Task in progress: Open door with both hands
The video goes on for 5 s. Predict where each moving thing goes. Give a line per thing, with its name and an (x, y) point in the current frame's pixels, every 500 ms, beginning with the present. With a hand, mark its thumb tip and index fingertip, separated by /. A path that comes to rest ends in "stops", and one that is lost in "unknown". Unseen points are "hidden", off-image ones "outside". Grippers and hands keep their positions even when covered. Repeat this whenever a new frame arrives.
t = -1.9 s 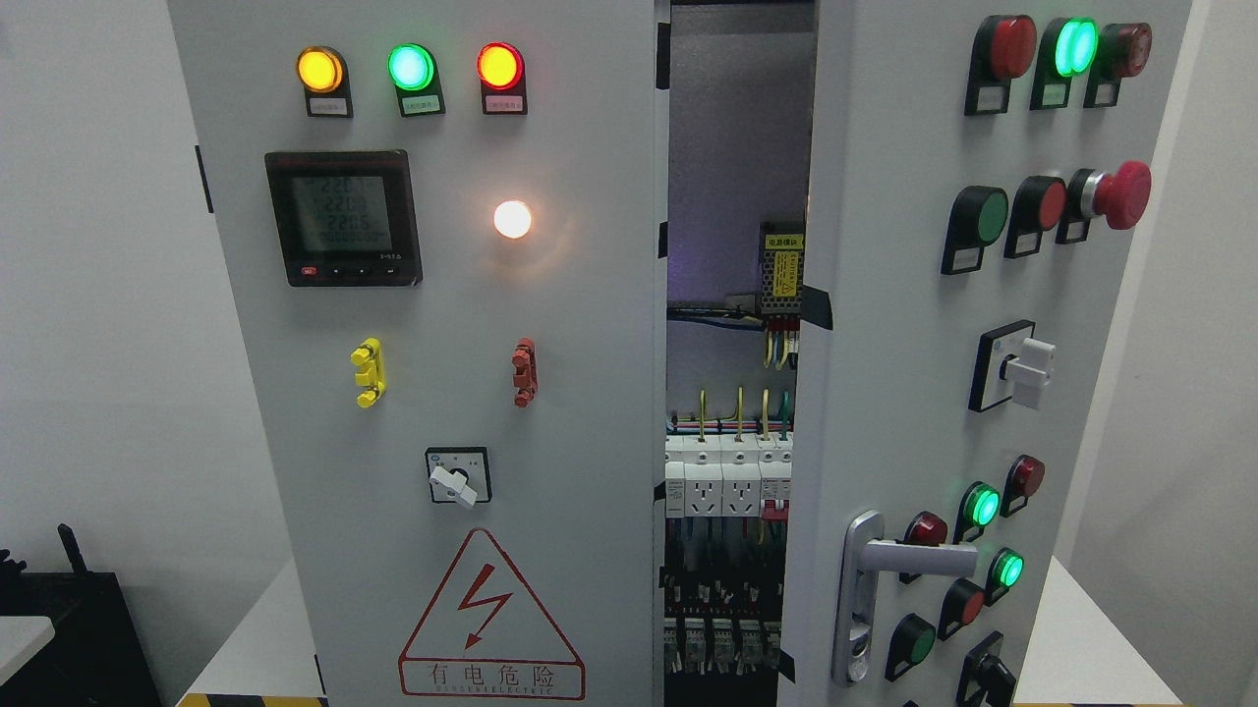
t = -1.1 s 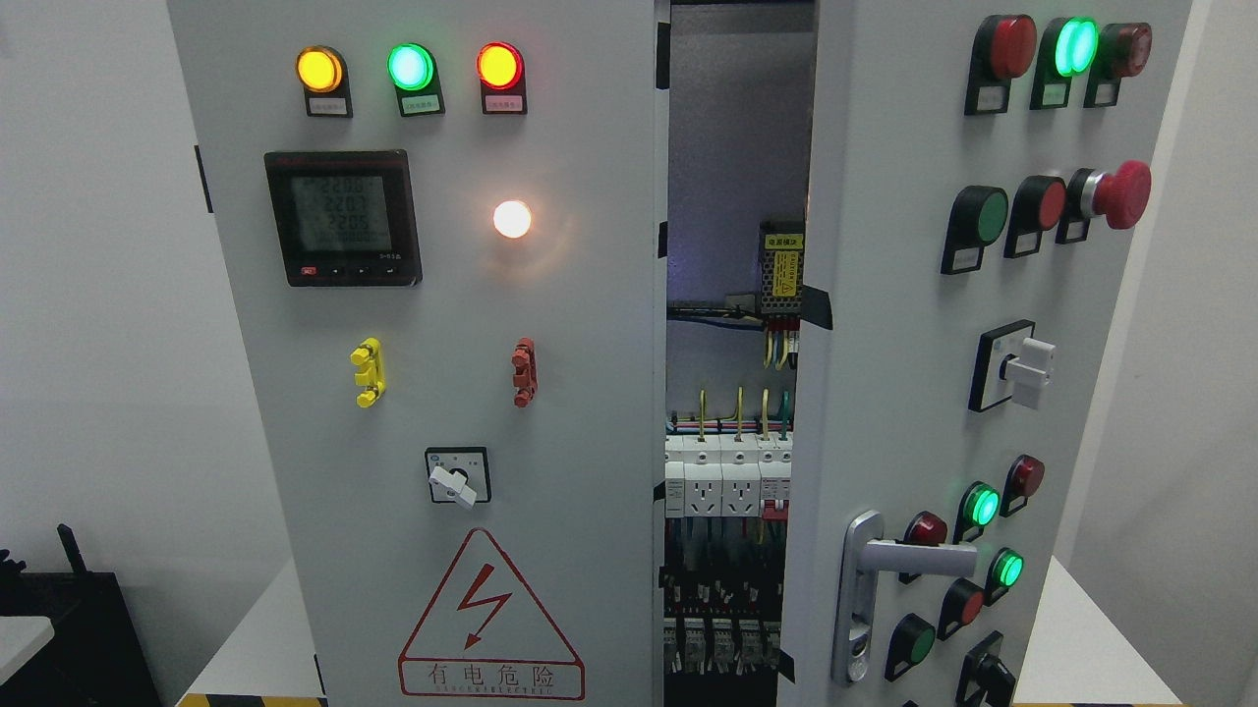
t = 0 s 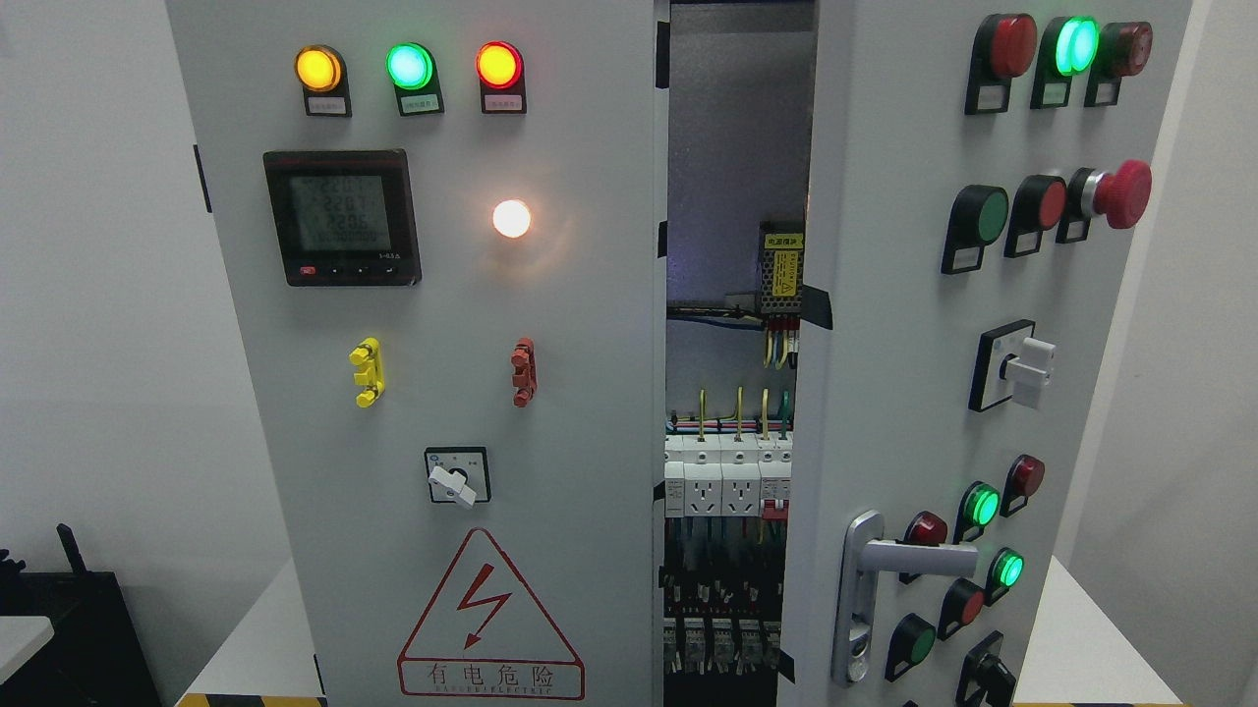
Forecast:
left robot hand: outside outside outside (403, 624)/(523, 662) (441, 546)/(569, 586) (474, 475)/(613, 528) (502, 420)/(646, 483) (567, 385)/(703, 459) (624, 346)/(756, 430) (675, 304)/(805, 395) (726, 268)/(854, 367)

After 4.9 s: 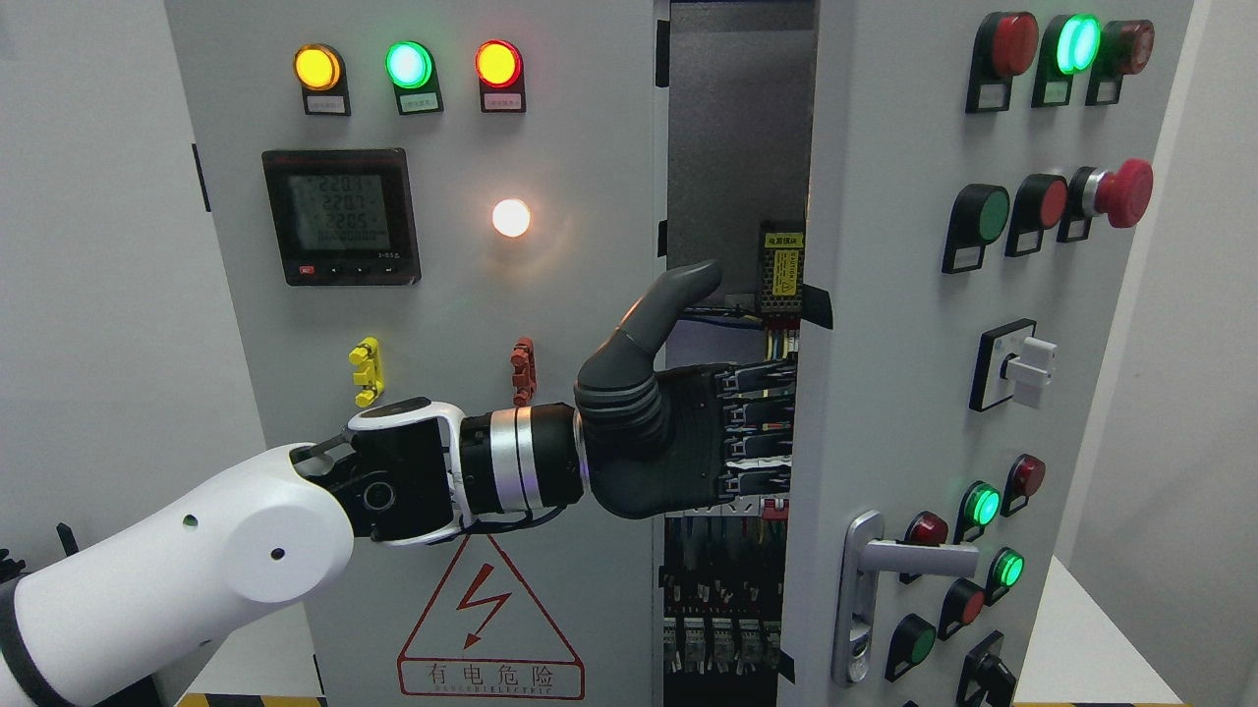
grey cabinet door with handle and buttons: (965, 334) (984, 332) (1002, 330) (1061, 335) (1131, 359) (1164, 387) (1169, 394) stops
left robot hand: (717, 269)/(845, 367) (764, 264)/(890, 366) (810, 259)/(936, 365) (877, 274)/(1025, 377) (978, 301)/(1142, 415) (1095, 324)/(1226, 454) (1210, 328)/(1249, 466) (1256, 326)/(1256, 471) (1256, 318)/(1256, 471) (1256, 325)/(1256, 481) (1256, 332)/(1256, 471)

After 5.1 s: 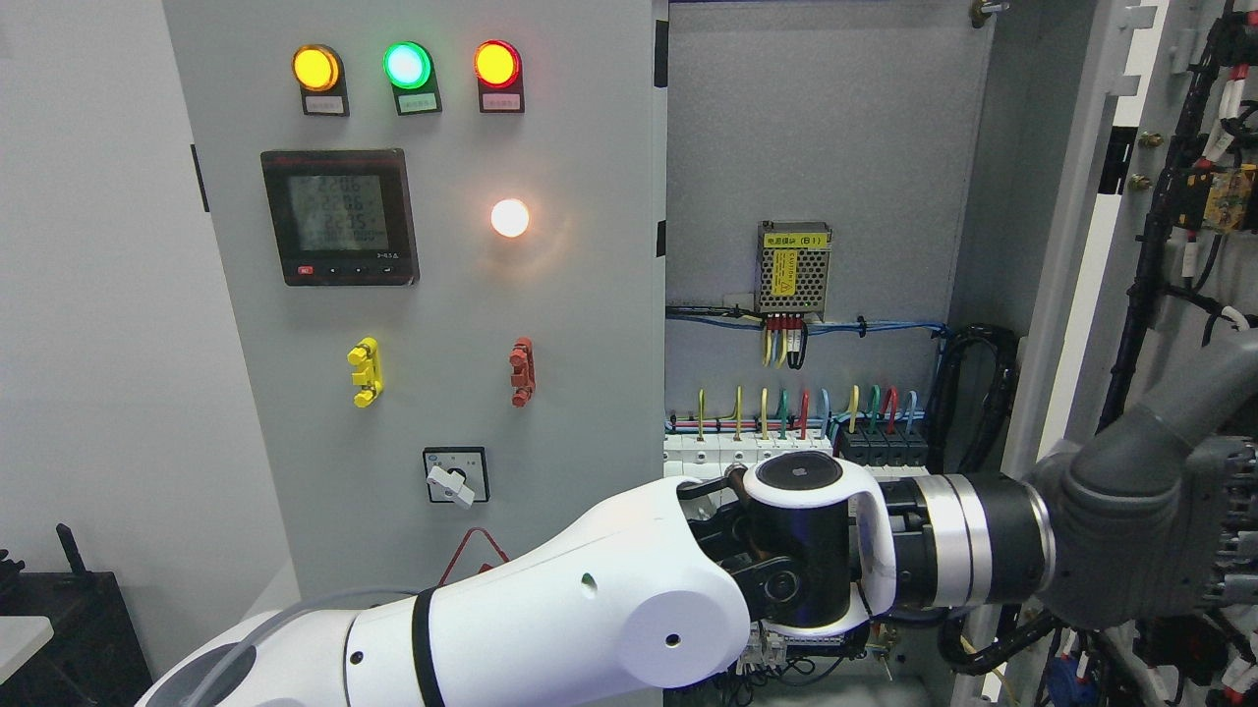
left robot hand: (1256, 334)/(1256, 467) (1085, 353)/(1219, 450) (871, 491)/(981, 561) outside outside outside outside outside outside outside outside

